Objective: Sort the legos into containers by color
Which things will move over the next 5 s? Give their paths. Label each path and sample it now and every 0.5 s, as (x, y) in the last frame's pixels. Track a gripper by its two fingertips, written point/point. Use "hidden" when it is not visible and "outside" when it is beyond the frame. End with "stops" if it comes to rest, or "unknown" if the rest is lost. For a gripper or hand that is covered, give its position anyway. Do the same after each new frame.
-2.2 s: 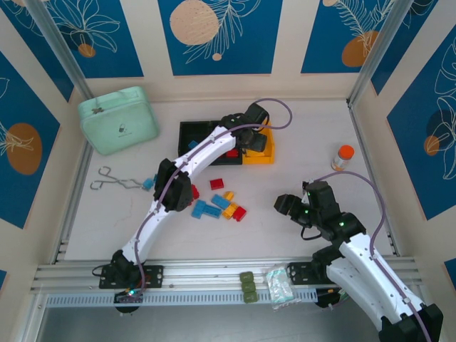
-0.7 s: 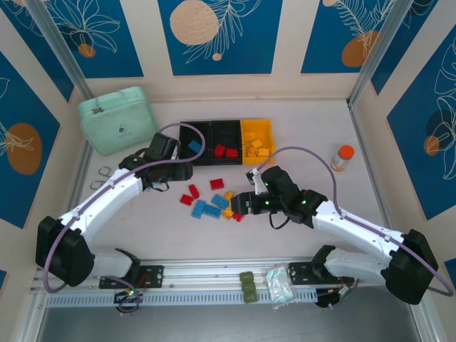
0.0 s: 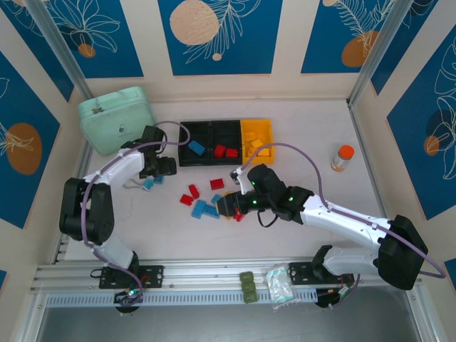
small blue lego brick: (158, 180) (158, 180) (163, 175) (167, 171) (181, 158) (191, 151) (195, 153) stops
robot's left gripper: (151, 173)/(170, 171) (154, 176)/(170, 174) (160, 176)/(168, 175) (163, 176)/(170, 175) (180, 147)/(187, 147) (190, 148)/(198, 148) (189, 147)/(200, 148) (183, 150)/(196, 151) (146, 178)/(164, 175) (140, 188)/(159, 182) (146, 189)/(161, 183)
robot's right gripper: (218, 206)/(230, 201) (218, 206)/(230, 202) (218, 205)/(230, 201) (219, 205)/(232, 201) (222, 203)/(234, 200) (225, 201)/(237, 198) (226, 201)/(239, 198) (227, 202)/(239, 198) (220, 208)/(232, 204) stops

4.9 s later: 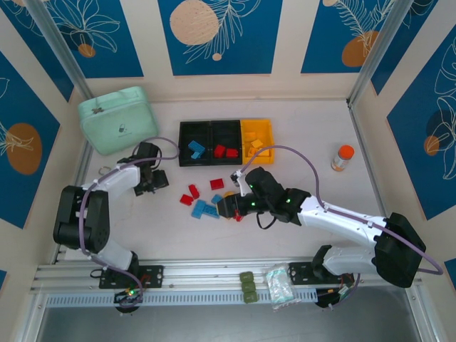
robot's left gripper: (144, 189)/(161, 184) (149, 185)/(162, 180) (153, 183)/(160, 181) (168, 159)/(176, 158) (185, 141)/(192, 140) (195, 136)/(202, 135) (194, 137)/(205, 136) (183, 151)/(197, 150) (168, 194)/(184, 191) (167, 215)/(182, 209) (169, 215)/(184, 209)
robot's right gripper: (219, 207)/(231, 203) (219, 206)/(232, 202) (220, 205)/(232, 202) (220, 205)/(232, 201) (223, 204)/(236, 201) (226, 203)/(239, 200) (227, 203)/(240, 200) (230, 198)/(245, 195) (221, 190)/(240, 188) (212, 185)/(231, 182) (216, 188)/(228, 186)

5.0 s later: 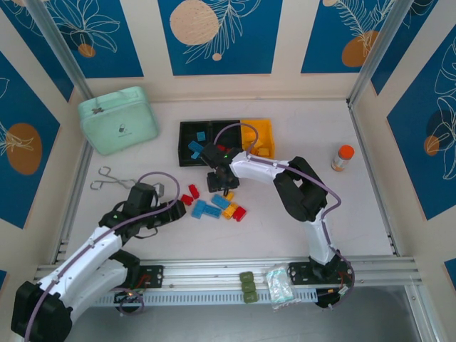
red lego brick: (239, 213) (239, 213) (239, 213) (239, 213) (239, 213) (239, 213) (239, 213) (239, 213) (241, 214) (244, 209) (242, 191)
robot's left gripper: (169, 215)/(184, 209) (173, 214)/(187, 208) (180, 204)/(194, 198) (180, 205)/(194, 199) (180, 207)/(194, 202) (178, 207)/(192, 202) (177, 210)/(191, 205) (187, 214)/(200, 211) (190, 215)/(204, 212) (190, 214)/(204, 211) (194, 213)/(208, 210)
robot's right gripper: (216, 188)/(228, 186) (218, 177)/(229, 175) (224, 139)/(236, 139) (221, 135)/(232, 135) (219, 140)/(232, 140) (217, 139)/(231, 139) (223, 153)/(238, 152) (239, 201)/(258, 201) (235, 209)/(253, 210) (252, 214)/(259, 215) (251, 203)/(257, 203)

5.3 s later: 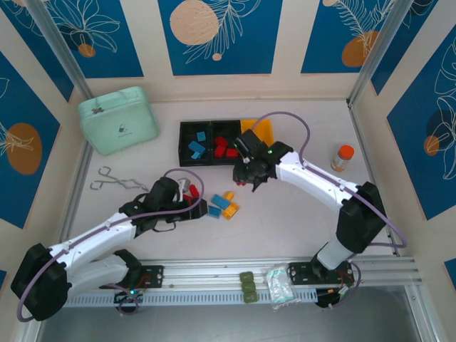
red lego brick: (241, 180) (237, 166) (233, 151) (229, 140) (228, 143) stops
robot's left gripper: (193, 210)/(207, 208) (189, 209)/(203, 206) (189, 209)/(203, 206) (189, 210)/(203, 207) (186, 210)/(201, 207) (183, 204)/(199, 200) (186, 192)/(203, 189) (189, 189)/(200, 188) (194, 184)/(198, 184) (210, 156)/(214, 156) (227, 136)/(230, 136)
robot's right gripper: (240, 177)/(247, 177) (226, 142)/(233, 142) (227, 134)/(233, 134) (228, 137)/(236, 136) (226, 135)/(237, 133) (236, 159)/(248, 159) (238, 196)/(250, 195) (240, 199)/(252, 199) (239, 199)/(252, 199) (247, 195)/(260, 196) (258, 199)/(271, 201)

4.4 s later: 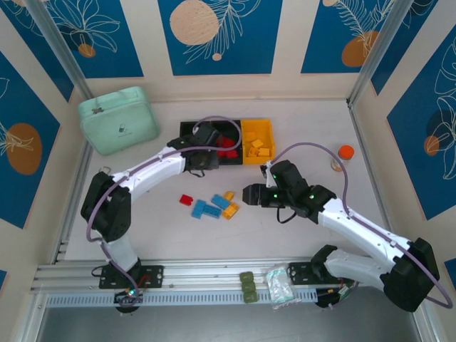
robot's left gripper: (207, 161)/(210, 161) (225, 139)/(229, 139) (230, 132)/(233, 132) (231, 137)/(238, 136) (228, 137)/(239, 136) (206, 154)/(220, 154) (179, 192)/(197, 189) (174, 201)/(194, 192) (178, 205)/(195, 193) (179, 205)/(188, 199) (181, 203)/(187, 199)
robot's right gripper: (245, 195)/(257, 195) (257, 198)/(269, 200) (261, 201)/(273, 203) (262, 201)/(274, 204) (260, 201)/(272, 203) (252, 202)/(266, 204) (243, 204)/(258, 205) (239, 201)/(254, 201) stops

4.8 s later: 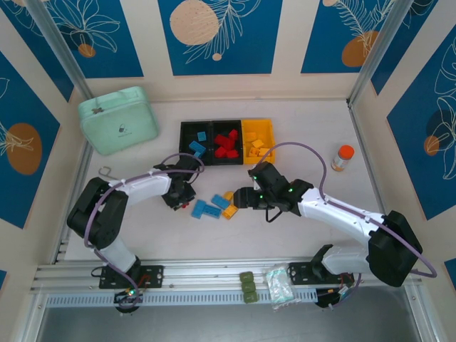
red lego brick: (183, 202) (196, 180) (209, 158) (222, 136) stops
robot's left gripper: (180, 204)/(186, 200) (191, 180)/(197, 177) (207, 155)/(213, 152) (221, 136)/(228, 133) (216, 130)/(223, 127) (214, 129)/(226, 126) (204, 133)/(219, 130) (183, 177)/(198, 175) (170, 206)/(185, 203) (169, 210)/(184, 207) (170, 210)/(185, 206)
robot's right gripper: (238, 200)/(253, 200) (239, 197)/(254, 197) (248, 195)/(263, 196) (252, 195)/(267, 197) (254, 194)/(269, 196) (253, 195)/(268, 197) (253, 194)/(268, 196) (240, 186)/(256, 188) (224, 189)/(238, 192) (227, 194)/(235, 196) (232, 193)/(234, 193)

